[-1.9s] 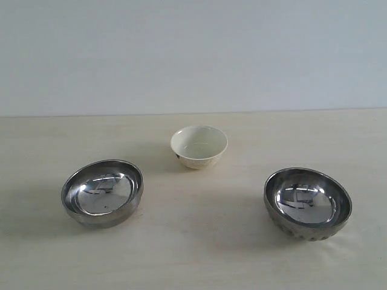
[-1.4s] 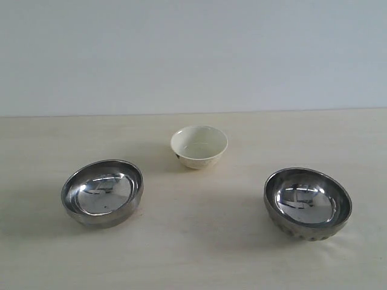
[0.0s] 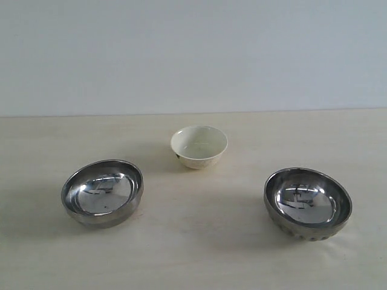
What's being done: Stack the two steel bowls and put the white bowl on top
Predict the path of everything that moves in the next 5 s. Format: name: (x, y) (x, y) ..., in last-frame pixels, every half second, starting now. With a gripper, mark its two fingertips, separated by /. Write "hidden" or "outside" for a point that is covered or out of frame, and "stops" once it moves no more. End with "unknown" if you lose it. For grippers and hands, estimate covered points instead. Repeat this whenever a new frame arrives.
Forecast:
smooth steel bowl: (103, 193) (103, 193) (103, 193) (103, 193) (102, 195) (100, 202) (97, 209) (115, 210) (150, 210) (185, 209) (201, 207)
robot's right gripper: outside (221, 71)/(277, 74) (126, 170)/(177, 159) (98, 197)/(148, 186) (103, 196)/(149, 189) (114, 203)/(148, 200) (131, 199)/(132, 199) (137, 170)/(138, 170) (230, 192)/(231, 192) (221, 200)/(222, 200) (232, 195)/(233, 195)

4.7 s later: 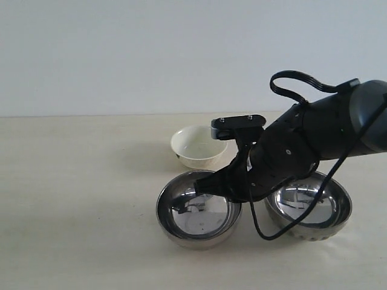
smooth steel bowl: (199, 209) (200, 207) (194, 210) (195, 214) (195, 214) (193, 214) (191, 214) stops
robot's right gripper: (228, 196)/(229, 196) (231, 196)/(232, 196) (223, 199)/(224, 199) (226, 202)/(227, 202) (226, 204)/(227, 204) (222, 207)/(222, 207) (205, 205)/(234, 203) (222, 154)/(253, 150) (327, 180)/(364, 175) (323, 197)/(357, 198) (317, 219)/(345, 219)

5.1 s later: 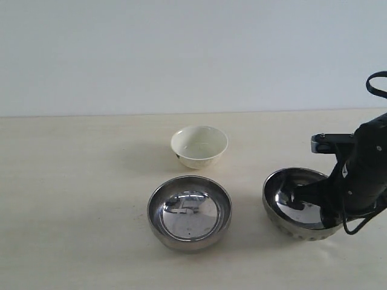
smooth steel bowl: (190, 213) (190, 213) (190, 213) (190, 213) (190, 213) (192, 214) (196, 212) (197, 210) (197, 209) (198, 213) (198, 215)
steel bowl with dimpled base: (305, 204) (301, 200) (293, 170) (244, 172) (197, 178) (193, 199) (194, 199) (196, 200) (197, 201) (198, 203) (198, 204)
robot's right gripper: (321, 218)/(338, 219) (329, 200)/(332, 200) (323, 172)/(325, 172) (267, 151)/(269, 151) (226, 173)/(229, 173) (220, 196)/(222, 196) (206, 194)/(231, 192) (204, 176)/(232, 175) (218, 169)/(221, 169) (224, 195)/(224, 195) (232, 168)/(232, 168)

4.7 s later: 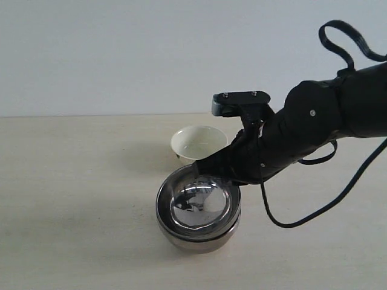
robot's right gripper: (222, 179)/(222, 179) (245, 176)/(245, 176) (243, 191)/(243, 191) (239, 180)/(239, 180) (240, 181)/(240, 181) (233, 184)/(234, 184) (234, 196)/(235, 196) (218, 166)/(218, 166) (215, 182)/(215, 182) (215, 175)/(215, 175) (227, 196)/(227, 196)

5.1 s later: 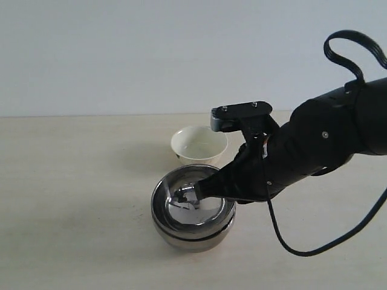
white ceramic bowl: (199, 147) (199, 147) (199, 147) (199, 147) (199, 147) (199, 147) (198, 145) (196, 140) (195, 135) (198, 144) (203, 170)
robot's right gripper: (226, 195)/(226, 195) (222, 193)/(222, 193) (167, 181)/(167, 181) (149, 177)/(149, 177) (151, 191)/(151, 191) (193, 133)/(193, 133) (210, 139)/(244, 145) (203, 158)/(229, 162) (215, 156)/(216, 157) (226, 120)/(226, 120) (231, 171)/(231, 171)

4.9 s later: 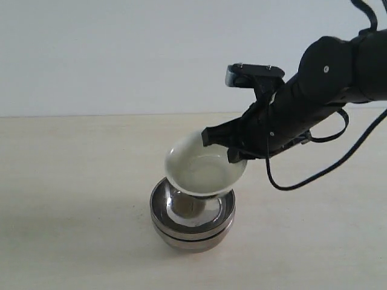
white ceramic bowl: (206, 164) (196, 185) (192, 199) (193, 205) (200, 204) (200, 204) (198, 204) stops
robot's right gripper: (230, 158)/(230, 158) (216, 180)/(216, 180) (215, 187)/(215, 187) (205, 189)/(224, 186) (198, 156)/(225, 153) (231, 197)/(231, 197) (234, 202)/(234, 202) (232, 202)/(232, 202) (218, 160)/(218, 160) (236, 75)/(237, 75) outside

